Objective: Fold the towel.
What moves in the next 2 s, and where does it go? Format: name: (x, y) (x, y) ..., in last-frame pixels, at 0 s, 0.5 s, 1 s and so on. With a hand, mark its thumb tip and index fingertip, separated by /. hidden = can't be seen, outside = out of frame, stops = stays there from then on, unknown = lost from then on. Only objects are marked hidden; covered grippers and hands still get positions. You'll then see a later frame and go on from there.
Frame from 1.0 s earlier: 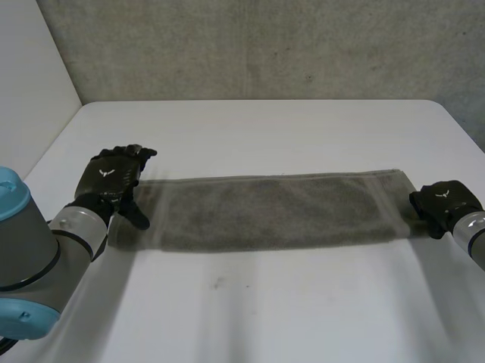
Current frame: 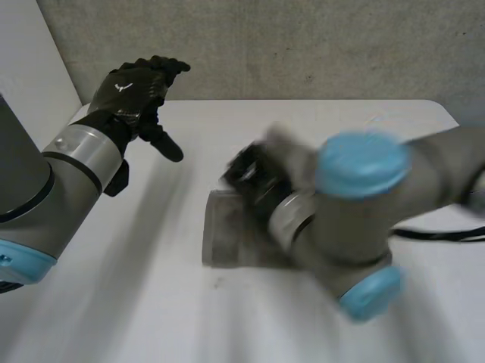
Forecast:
gray towel: (286, 213) (286, 225) (289, 226) (261, 228) (261, 228)
left hand: (178, 157)/(189, 68) (193, 167)/(205, 79) (193, 169)/(205, 82) (192, 165)/(203, 76) (236, 237)/(249, 166)
right hand: (249, 198)/(225, 178) (245, 235)/(232, 204) (372, 228)/(352, 194) (226, 265)/(188, 218) (302, 244)/(280, 182)

